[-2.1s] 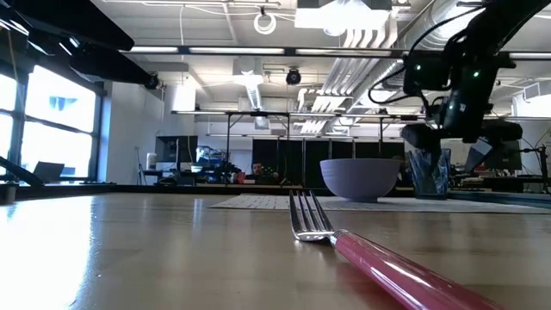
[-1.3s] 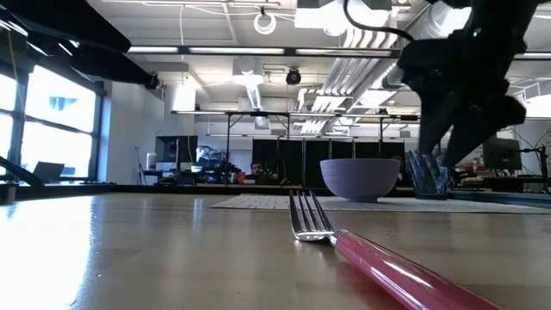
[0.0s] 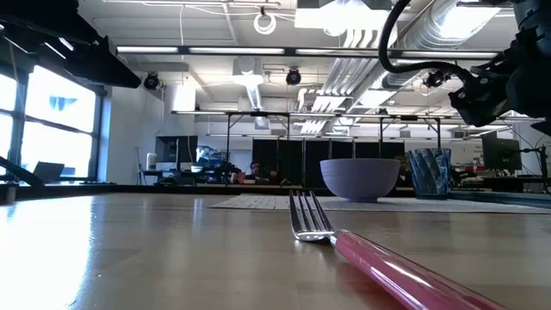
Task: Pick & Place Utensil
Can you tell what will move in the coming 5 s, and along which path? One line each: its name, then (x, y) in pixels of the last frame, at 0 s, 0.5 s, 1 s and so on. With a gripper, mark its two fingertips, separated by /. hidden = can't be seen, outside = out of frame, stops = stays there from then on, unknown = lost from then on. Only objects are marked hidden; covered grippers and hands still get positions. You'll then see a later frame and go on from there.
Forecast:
pale purple straw: hidden hidden hidden (474, 128) (457, 90) (445, 84) (426, 92) (424, 110) (418, 129) (411, 138) (406, 140)
robot's right gripper: outside outside outside (414, 81)/(414, 81) (438, 13)/(438, 13) (451, 38)/(451, 38) (417, 48)/(418, 48) (406, 81)/(407, 80) (410, 95)/(418, 93) (396, 74)/(408, 73) (364, 74)/(374, 85)

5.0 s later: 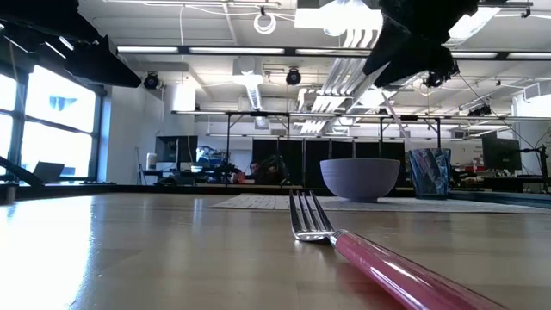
red-handled fork: (383, 262) (383, 262) (398, 253) (414, 245) (426, 238) (425, 235) (404, 199) (374, 100) (374, 139) (398, 159) (393, 160)
robot's left gripper: (139, 81)/(95, 37) (139, 81)/(95, 37) (139, 81)/(95, 37) (139, 81)/(95, 37) (139, 81)/(95, 37) (139, 81)/(95, 37) (139, 81)/(95, 37) (139, 81)/(95, 37) (133, 82)/(81, 32) (128, 84)/(72, 27) (133, 83)/(86, 31)
robot's right gripper: (364, 74)/(374, 85) (319, 113)/(345, 134) (324, 225)/(378, 229) (383, 270)/(418, 257) (436, 262)/(445, 244) (418, 260)/(422, 251) (375, 194)/(379, 192) (352, 100)/(356, 99) (377, 144)/(379, 143) (399, 164)/(400, 162) (384, 164)/(387, 163)

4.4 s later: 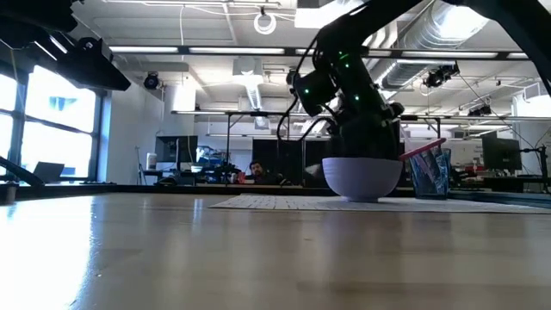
red-handled fork: (399, 159) (394, 160) (389, 160) stops
robot's left gripper: (128, 84)/(72, 27) (131, 84)/(80, 29) (135, 83)/(90, 32) (129, 84)/(78, 27) (98, 54)/outside outside outside outside outside outside (1, 211)/outside
robot's right gripper: (400, 162)/(402, 161) (385, 164)/(387, 162) (379, 166)/(381, 164) (378, 163)/(383, 159) (343, 104)/(350, 102) (297, 64)/(304, 65) (290, 68)/(296, 68) (289, 68)/(296, 68) (288, 64)/(296, 65) stops

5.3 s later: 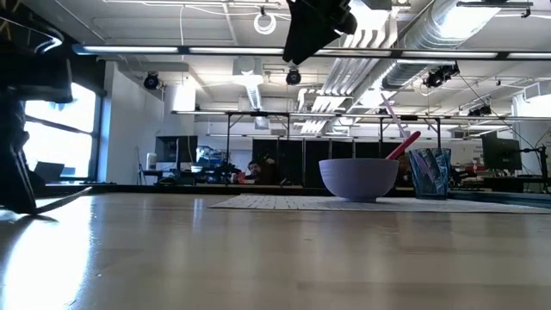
orange-handled spoon: (17, 208) (26, 207) (35, 207) (36, 207) (35, 207) (39, 190) (56, 186) (71, 197) stops
robot's left gripper: (31, 211)/(28, 212) (98, 200)/(98, 202) (66, 179)/(61, 176) (20, 197)/(16, 197) (23, 229)/(17, 240) (27, 226)/(26, 228) (109, 106)/(109, 105) (109, 98)/(109, 98) (99, 152)/(102, 151) (105, 188)/(115, 190) (108, 201)/(117, 203)
robot's right gripper: (287, 62)/(295, 64) (286, 60)/(295, 62) (286, 59)/(295, 62) (286, 55)/(295, 58) (287, 55)/(296, 58) (285, 59)/(293, 60) (214, 92)/(227, 91) (180, 113)/(196, 112) stops

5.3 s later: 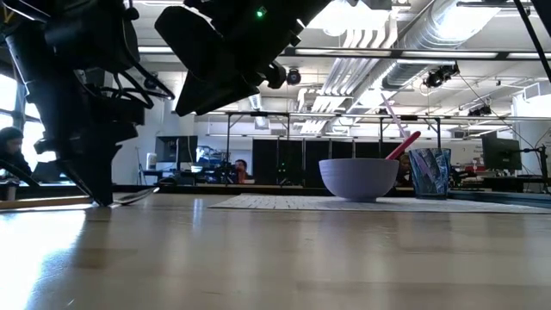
orange-handled spoon: (73, 201) (73, 201) (71, 197) (70, 193) (72, 193) (75, 195) (74, 195) (87, 171) (109, 133) (159, 108) (194, 70)
robot's left gripper: (108, 201)/(112, 202) (110, 202)/(111, 203) (122, 161)/(122, 161) (120, 174)/(120, 174) (122, 188)/(122, 188) (124, 192)/(124, 192) (121, 194)/(122, 194) (123, 187)/(124, 187) (147, 118)/(147, 118) (182, 96)/(182, 96) (230, 87)/(230, 87)
robot's right gripper: (180, 112)/(197, 112) (187, 57)/(202, 60) (226, 83)/(239, 81) (223, 115)/(236, 113) (216, 110)/(229, 109) (215, 109)/(228, 108) (215, 109)/(228, 108) (219, 103)/(231, 101) (215, 100)/(230, 101) (186, 94)/(205, 93) (163, 88)/(165, 49)

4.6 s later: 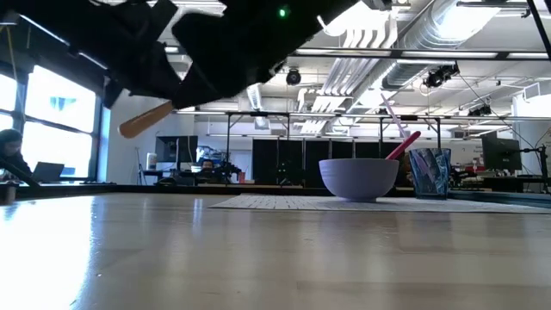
orange-handled spoon: (170, 106) (199, 62) (208, 33) (207, 27) (218, 39) (244, 37) (293, 30) (317, 89) (329, 123) (332, 140) (336, 158)
robot's left gripper: (192, 97)/(192, 97) (235, 78)/(235, 78) (242, 49)/(242, 49) (242, 33)/(242, 33) (239, 52)/(240, 36) (221, 53)/(221, 16) (166, 113)/(170, 89) (154, 126)/(153, 108) (157, 147)/(157, 131) (171, 146)/(172, 128) (184, 137)/(188, 120)
robot's right gripper: (176, 102)/(196, 95) (162, 72)/(160, 29) (148, 43)/(143, 2) (149, 26)/(147, 10) (159, 30)/(158, 24) (176, 12)/(177, 7) outside (282, 68)/(284, 69) (288, 113)/(289, 114) (290, 114)/(290, 115) (304, 135)/(304, 137)

